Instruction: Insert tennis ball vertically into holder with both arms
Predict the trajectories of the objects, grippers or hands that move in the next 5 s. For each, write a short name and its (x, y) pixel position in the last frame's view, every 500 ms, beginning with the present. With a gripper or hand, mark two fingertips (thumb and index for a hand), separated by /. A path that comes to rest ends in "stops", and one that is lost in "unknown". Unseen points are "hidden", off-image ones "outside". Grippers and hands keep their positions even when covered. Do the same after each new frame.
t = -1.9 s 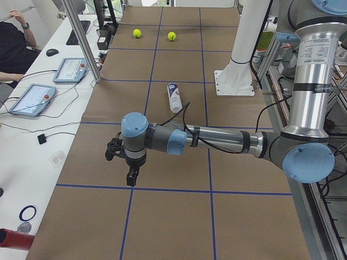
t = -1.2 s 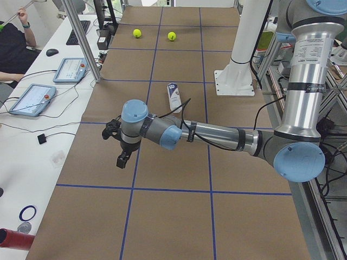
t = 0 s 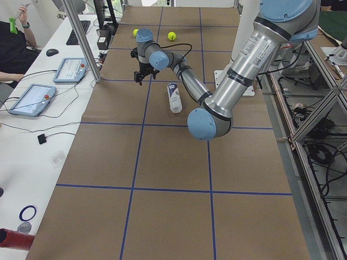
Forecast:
white tennis ball can: (174, 98) (174, 98) (174, 98) (174, 98) (174, 98) (174, 98) (174, 98) (174, 98) (174, 97) (172, 88) (169, 79)
reacher stick with green claw: (19, 15) (17, 17) (15, 17) (12, 14) (13, 7) (11, 6) (11, 11) (12, 16) (12, 22) (17, 21) (21, 21)
human hand: (20, 12)/(20, 8) (19, 12)/(18, 7) (17, 12)/(17, 7) (16, 11)/(16, 6) (15, 12)/(14, 7) (14, 11)/(14, 7) (14, 11)/(12, 7) stops
robot's left gripper: (144, 83)/(157, 78) (158, 80)/(171, 77) (164, 82)/(177, 82) (165, 83)/(177, 83) (166, 83)/(178, 83) (167, 85)/(179, 85) (166, 88)/(178, 88) (166, 89)/(177, 88) (166, 88)/(177, 88) (165, 80)/(175, 80) (158, 60)/(168, 58)

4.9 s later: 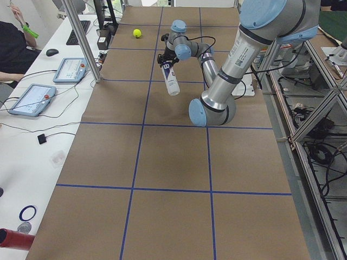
white tennis ball can: (170, 79) (163, 75) (156, 71) (154, 72) (157, 76) (159, 80) stops
reacher stick with green claw: (22, 21) (19, 23) (16, 26) (16, 28) (18, 30) (20, 31) (20, 31) (19, 30) (17, 23) (16, 19) (18, 22)
human hand: (13, 11)/(10, 6) (13, 11)/(11, 7) (14, 11)/(12, 7) (14, 11)/(12, 7) (14, 12)/(12, 7) (15, 12)/(12, 8) (15, 12)/(13, 8) (16, 12)/(14, 8) (17, 13)/(16, 9) stops
robot's left gripper: (159, 63)/(169, 62) (149, 43)/(158, 38) (143, 55)/(151, 48) (147, 65)/(156, 59) (150, 70)/(159, 65) (150, 71)/(160, 64) (151, 66)/(161, 59) (147, 59)/(157, 52) (137, 76)/(147, 68) (132, 100)/(141, 90) (135, 102)/(142, 90)
robot's right gripper: (170, 6)/(170, 2) (169, 5)/(169, 1) (169, 5)/(169, 1) (169, 5)/(169, 1) (169, 5)/(169, 1) (169, 5)/(169, 1) (169, 5)/(169, 1) (168, 4)/outside (166, 5)/(165, 1) (166, 16)/(166, 12) (169, 25)/(170, 20)

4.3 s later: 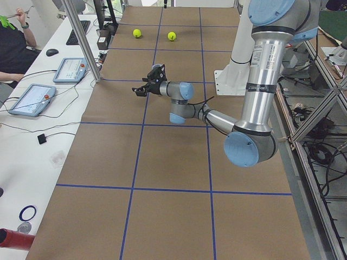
yellow tennis ball: (172, 36) (172, 36) (172, 36) (172, 36) (172, 36) (171, 35) (171, 35) (170, 33) (165, 29) (162, 26) (159, 26)
reacher stick with green claw: (15, 17) (17, 21) (18, 24) (20, 28) (22, 29) (19, 26) (16, 23) (14, 21) (19, 28) (14, 20) (11, 15)
robot's left gripper: (133, 90)/(142, 81) (134, 101)/(142, 90) (135, 103)/(142, 91) (135, 105)/(141, 93) (135, 106)/(141, 94) (135, 106)/(141, 94) (135, 107)/(141, 95) (135, 106)/(141, 94) (144, 100)/(150, 89) (158, 94)/(166, 85) (165, 91)/(172, 83)
robot's right gripper: (165, 10)/(166, 6) (167, 21)/(168, 16) (171, 29)/(171, 24) (173, 35)/(172, 29) (173, 38)/(172, 32) (172, 39)/(171, 33) (172, 39)/(172, 34) (171, 36)/(170, 32) (165, 30)/(164, 27) (161, 28)/(161, 25) (158, 27)/(159, 25)

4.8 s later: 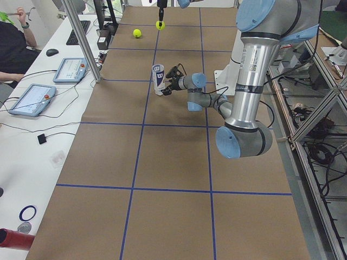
yellow tennis ball: (160, 25) (159, 27) (157, 29) (157, 30) (158, 31) (158, 32) (158, 32) (158, 33) (158, 36) (158, 41) (157, 48)
reacher stick with green claw: (11, 15) (11, 15) (11, 15) (10, 13) (10, 11) (9, 11) (10, 15) (10, 20) stops
human hand: (18, 14)/(18, 9) (16, 14)/(15, 10) (14, 15)/(12, 11) (13, 15)/(11, 11) (13, 14)/(10, 11) (12, 14)/(10, 10) (11, 15)/(11, 10) (12, 18)/(9, 15) stops
robot's left gripper: (163, 91)/(170, 82) (166, 91)/(173, 83) (164, 90)/(170, 82) (163, 89)/(168, 82) (161, 89)/(166, 81) (156, 89)/(162, 81) (155, 90)/(160, 82) (155, 89)/(160, 82) stops
robot's right gripper: (160, 27)/(160, 24) (157, 28)/(158, 26) (156, 30)/(157, 29) (156, 31)/(157, 29) (157, 33)/(158, 31) (157, 33)/(158, 32) (157, 33)/(158, 32) (157, 34)/(158, 32) (158, 37)/(158, 35) (157, 44)/(158, 42) (154, 50)/(155, 49)

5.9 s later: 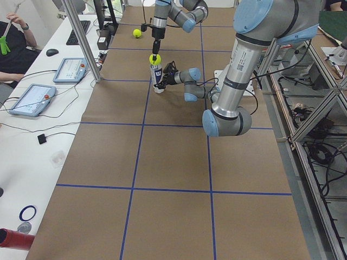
yellow tennis ball: (155, 60) hidden hidden hidden hidden (158, 88) stops
reacher stick with green claw: (10, 25) (17, 25) (25, 25) (28, 25) (28, 25) (28, 25) (25, 24) (20, 23) (14, 22) (11, 21) (17, 17)
robot's right gripper: (154, 61)/(155, 59) (154, 61)/(156, 58) (153, 59)/(155, 56) (142, 46)/(143, 42) (141, 34)/(140, 29) (139, 27)/(137, 22) (137, 29)/(134, 23) (138, 30)/(135, 24) (139, 32)/(135, 26) (139, 36)/(135, 29) (139, 37)/(136, 30)

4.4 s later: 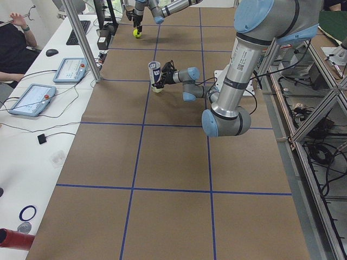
yellow tennis ball: (137, 34) (137, 34) (135, 31) (131, 27) (137, 34) (146, 46) (153, 58) (155, 70) (157, 82) stops
reacher stick with green claw: (10, 22) (15, 18) (16, 17) (13, 18) (14, 17) (17, 14) (18, 12) (15, 15) (12, 17) (20, 16) (26, 16)
robot's right gripper: (139, 35)/(135, 29) (140, 37)/(136, 30) (136, 34)/(134, 30) (130, 27)/(129, 24) (136, 38)/(138, 36) (146, 49)/(149, 47) (152, 61)/(154, 58) (152, 63)/(154, 60) (152, 62)/(155, 58) (151, 61)/(155, 57) (150, 58)/(153, 55)

